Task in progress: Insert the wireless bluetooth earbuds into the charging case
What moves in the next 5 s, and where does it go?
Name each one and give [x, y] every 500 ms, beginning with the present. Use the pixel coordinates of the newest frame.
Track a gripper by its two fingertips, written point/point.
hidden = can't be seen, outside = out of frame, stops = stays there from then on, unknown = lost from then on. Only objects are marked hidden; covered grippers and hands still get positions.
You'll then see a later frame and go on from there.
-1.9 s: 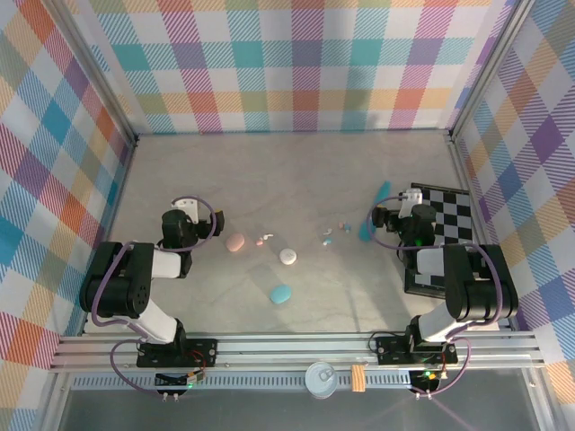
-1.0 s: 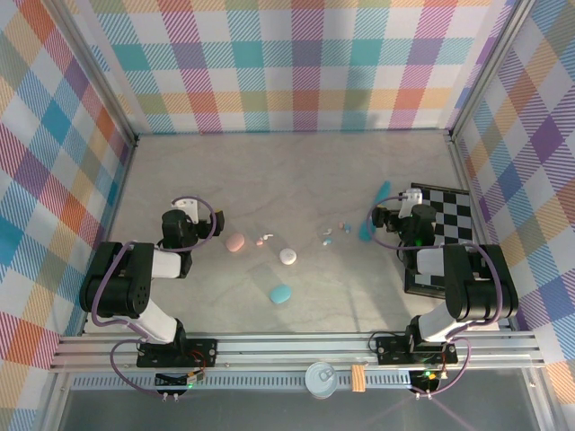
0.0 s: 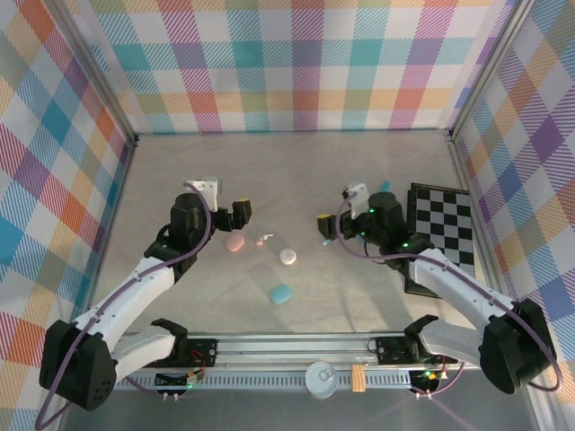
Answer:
white round charging case: [287, 257] [287, 257] [288, 257] [289, 256] [289, 256] [291, 255] [298, 245] [312, 215] [308, 213] stops
robot's left gripper: [215, 198]/[246, 201] [213, 205]/[244, 205] [208, 206]/[239, 205] [206, 208]/[238, 208] [205, 211]/[237, 210] [205, 211]/[236, 210] [214, 210]/[245, 211] [271, 218]/[295, 228] [295, 220]/[308, 225] [300, 213]/[308, 216] [302, 214]/[305, 215]
robot's right gripper: [321, 217]/[347, 203] [286, 252]/[311, 239] [277, 258]/[297, 246] [281, 258]/[299, 251] [281, 259]/[298, 253] [282, 258]/[296, 253] [292, 244]/[306, 242] [304, 210]/[318, 212] [299, 209]/[311, 213] stops

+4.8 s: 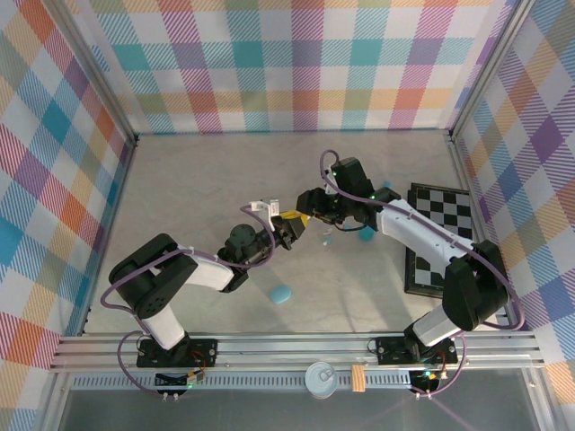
robot's left gripper: [302, 213]/[305, 215] [302, 214]/[305, 215] [303, 215]/[305, 217] [308, 211]/[308, 214] [308, 212]/[308, 214] [309, 212]/[310, 214] [310, 215]/[311, 226] [312, 220]/[312, 231] stops
robot's right gripper: [297, 208]/[308, 213] [297, 204]/[316, 209] [324, 210]/[331, 204] [318, 213]/[320, 209] [316, 212]/[316, 209] [315, 210]/[315, 209] [318, 211]/[318, 209] [315, 218]/[315, 215] [314, 223]/[315, 221] [311, 221]/[316, 211] [308, 209]/[317, 198]

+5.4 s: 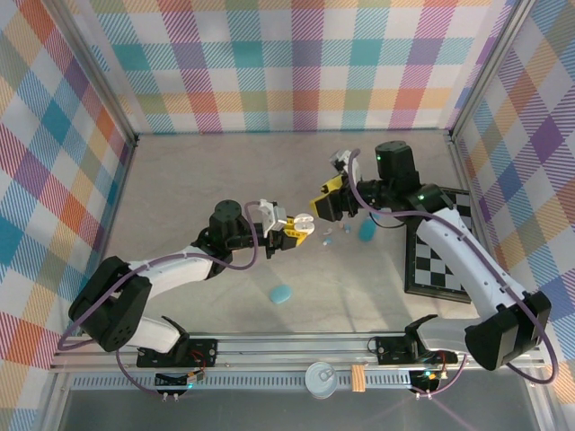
white round charging case: [304, 224] [290, 224] [258, 207] [257, 206] [258, 207] [262, 211] [270, 215] [285, 220] [293, 219] stops
white earbud: [328, 232] [328, 232] [328, 232] [328, 232] [328, 232] [328, 233] [329, 231] [333, 215] hidden hidden hidden
robot's left gripper: [305, 229]/[306, 234] [291, 228]/[292, 233] [259, 211]/[262, 214] [258, 209]/[261, 213] [260, 212]/[262, 215] [264, 215]/[266, 219] [271, 220]/[273, 223] [287, 225]/[289, 228] [296, 222]/[297, 225] stops
robot's right gripper: [311, 204]/[322, 190] [328, 198]/[347, 198] [321, 216]/[337, 219] [324, 224]/[334, 229] [326, 229]/[334, 234] [328, 231]/[333, 234] [330, 228]/[334, 231] [334, 212]/[339, 213] [321, 210]/[326, 209] [306, 205]/[311, 203] [303, 214]/[307, 211]

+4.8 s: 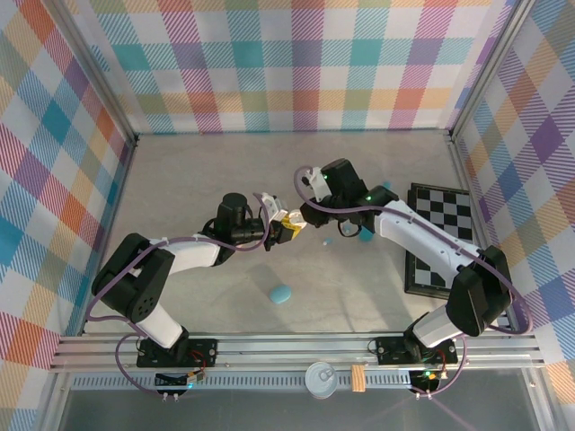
robot's right gripper: [304, 211]/[308, 209] [302, 215]/[306, 212] [303, 216]/[307, 213] [301, 218]/[305, 215] [297, 222]/[302, 218] [300, 223]/[314, 213] [299, 217]/[316, 208] [300, 216]/[317, 209] [310, 212]/[328, 206] [301, 218]/[318, 211] [309, 215]/[326, 211]

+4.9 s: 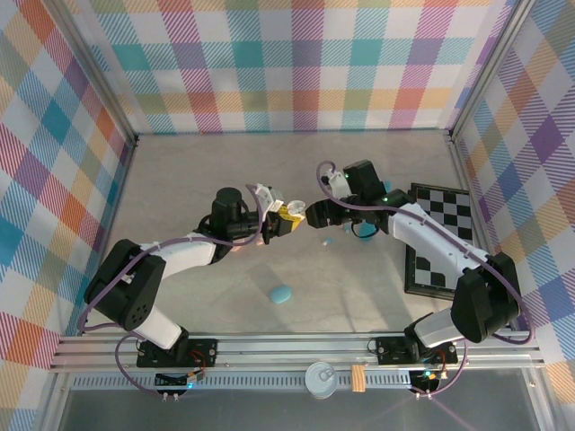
white round charging case: [296, 210] [282, 210] [267, 209] [256, 209] [257, 209] [256, 209] [254, 208] [254, 208] [255, 209] [259, 208] [261, 209]
white earbud: [299, 215] [284, 214] [269, 214] [257, 214] [259, 214] [258, 213] [256, 213] [256, 213] [257, 214] [262, 213] [264, 213]
white earbud: hidden hidden hidden [268, 236] [268, 236] hidden hidden [266, 239] [274, 242] [300, 251] [306, 253]
robot's left gripper: [298, 216]/[299, 219] [287, 216]/[289, 219] [265, 208]/[268, 212] [257, 215]/[260, 219] [260, 215]/[263, 218] [255, 213]/[258, 216] [256, 213]/[258, 217] [256, 213]/[259, 217] [257, 214]/[259, 218] [262, 214]/[264, 217] [263, 213]/[265, 217]
robot's right gripper: [308, 216]/[326, 211] [309, 209]/[326, 205] [290, 210]/[306, 211] [256, 219]/[269, 219] [255, 229]/[268, 229] [258, 239]/[271, 238] [262, 238]/[270, 237] [264, 238]/[269, 237] [269, 238]/[272, 238] [303, 250]/[307, 250] [303, 247]/[313, 247]

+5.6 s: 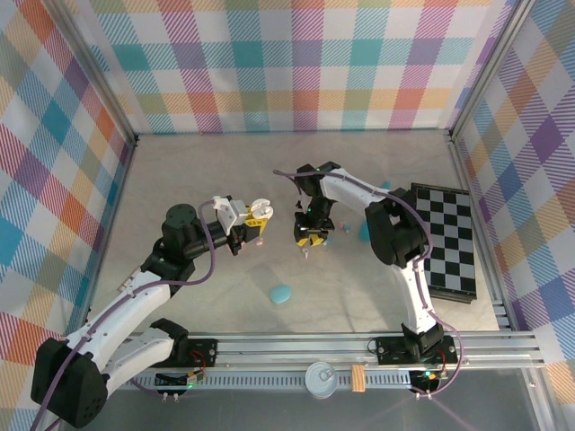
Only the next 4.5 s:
white round charging case: [261, 210] [261, 210] [261, 211] [261, 211] [267, 213] [273, 214] [279, 215] [290, 219] [301, 220] [301, 218]
white earbud: [264, 214] [264, 214] [264, 215] [264, 215] [270, 217] [276, 218] [282, 219] [292, 223] [303, 224] [303, 222]
white earbud: [305, 252] [306, 253] [307, 253] [307, 253] [311, 244] [314, 235] [318, 225] hidden hidden hidden
robot's left gripper: [263, 215]/[266, 219] [264, 215]/[266, 219] [263, 215]/[266, 219] [264, 216]/[266, 220] [264, 217]/[266, 221] [270, 219]/[272, 222] [281, 221]/[283, 225] [291, 226]/[293, 229] [301, 226]/[303, 229] [302, 223]/[304, 227]
robot's right gripper: [301, 245]/[311, 245] [301, 250]/[309, 250] [303, 251]/[309, 251] [302, 251]/[309, 251] [305, 251]/[309, 251] [313, 241]/[317, 241] [317, 218]/[322, 218] [315, 203]/[319, 203] [306, 202]/[310, 201] [301, 206]/[304, 206]

